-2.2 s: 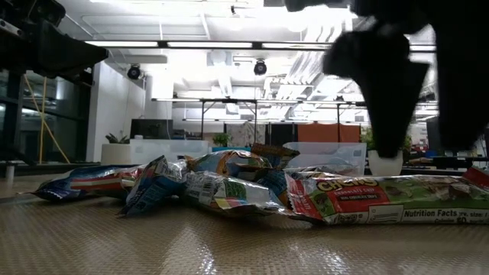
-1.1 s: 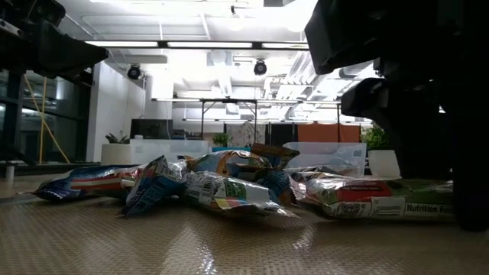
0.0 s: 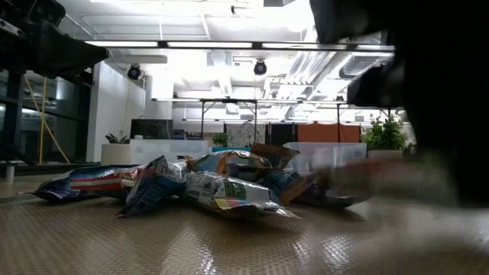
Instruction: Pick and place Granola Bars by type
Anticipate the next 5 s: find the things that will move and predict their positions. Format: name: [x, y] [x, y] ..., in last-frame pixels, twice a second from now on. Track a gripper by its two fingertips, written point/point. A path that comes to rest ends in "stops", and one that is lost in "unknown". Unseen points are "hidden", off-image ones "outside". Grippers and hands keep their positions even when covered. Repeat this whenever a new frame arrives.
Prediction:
green Chewy granola bar: [424, 180] hidden hidden hidden hidden hidden hidden [319, 99] [323, 117] [326, 142] [330, 157]
robot's right gripper: [476, 197]/[455, 195] outside outside outside outside outside [300, 50]/[304, 48] [326, 101]/[328, 100] [329, 119]/[329, 118] [335, 148]/[334, 147] [340, 158]/[339, 158]

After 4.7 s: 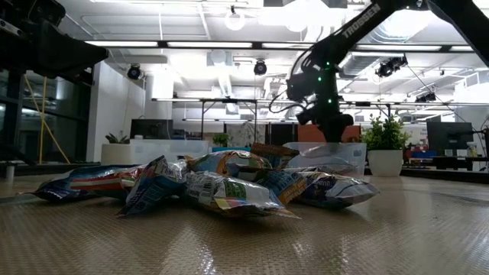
green Chewy granola bar: [327, 151] [330, 158] [330, 161] stops
robot's right gripper: [336, 153]/[335, 152] [339, 159]/[338, 158] [340, 158]/[339, 158] [335, 152]/[333, 152] [315, 117]/[318, 121] [294, 76]/[298, 89] [270, 40]/[276, 60] [270, 72]/[285, 87] [294, 127]/[312, 133] [290, 161]/[319, 166] [288, 186]/[318, 187]

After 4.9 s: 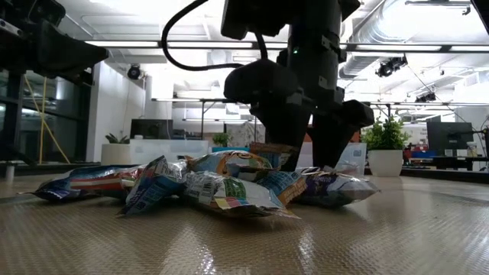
blue granola bar with brown ends: [277, 163] [281, 164] [321, 180] [319, 153] [311, 120] [298, 94] [291, 81] [303, 98] [314, 126] [321, 151] [323, 152]
robot's right gripper: [288, 185]/[318, 186] [298, 187]/[321, 187] [313, 189]/[331, 186] [318, 188]/[328, 186] [314, 137]/[318, 138] [287, 85]/[289, 85] [288, 84]/[288, 84] [307, 98]/[307, 97] [314, 134]/[314, 133] [327, 154]/[326, 154] [330, 155]/[329, 155]

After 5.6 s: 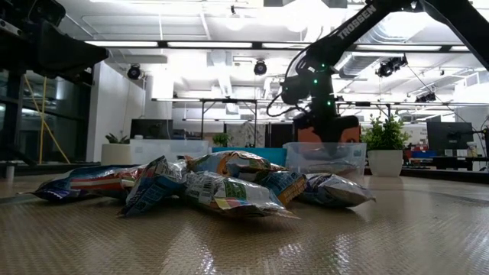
robot's right gripper: [334, 155]/[334, 155] [336, 156]/[332, 155] [335, 150]/[331, 148] [328, 140]/[326, 137] [309, 132]/[312, 131] [291, 119]/[294, 122] [259, 93]/[259, 101] [221, 39]/[219, 54] outside outside outside

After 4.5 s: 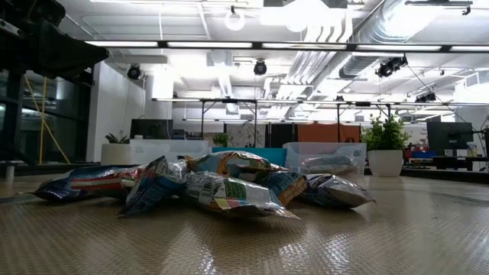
blue granola bar with orange ends: [274, 185] [274, 185] [274, 185] [274, 185] [274, 185] [274, 185] [274, 185] [274, 185] [267, 179] [267, 171] [266, 173]
robot's right gripper: outside outside outside outside [251, 71]/[276, 93] [234, 138]/[270, 153] [240, 166]/[276, 176] [226, 162]/[262, 174] [224, 193]/[261, 202] [239, 200]/[263, 205] [241, 184]/[257, 188]

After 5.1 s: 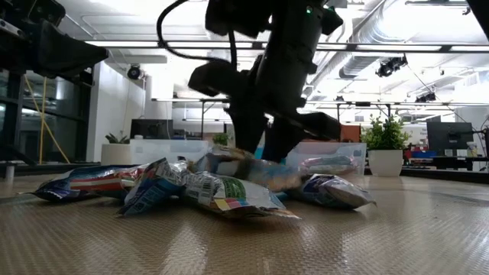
silvery wrapped granola bar: [257, 171] [254, 167] [241, 107] [228, 47] [228, 39] [235, 65] [242, 92] [249, 110] [255, 123] [262, 135] [267, 137]
blue granola bar with orange ends: [266, 174] [264, 180] stops
robot's right gripper: [240, 177]/[256, 181] [239, 166]/[246, 168] [213, 133]/[219, 136] [181, 35]/[184, 40] [209, 40]/[211, 43] [238, 73]/[240, 74] [241, 87]/[242, 87] [238, 116]/[239, 116] [240, 118]/[241, 118] [254, 135]/[253, 135] [261, 139]/[260, 138]

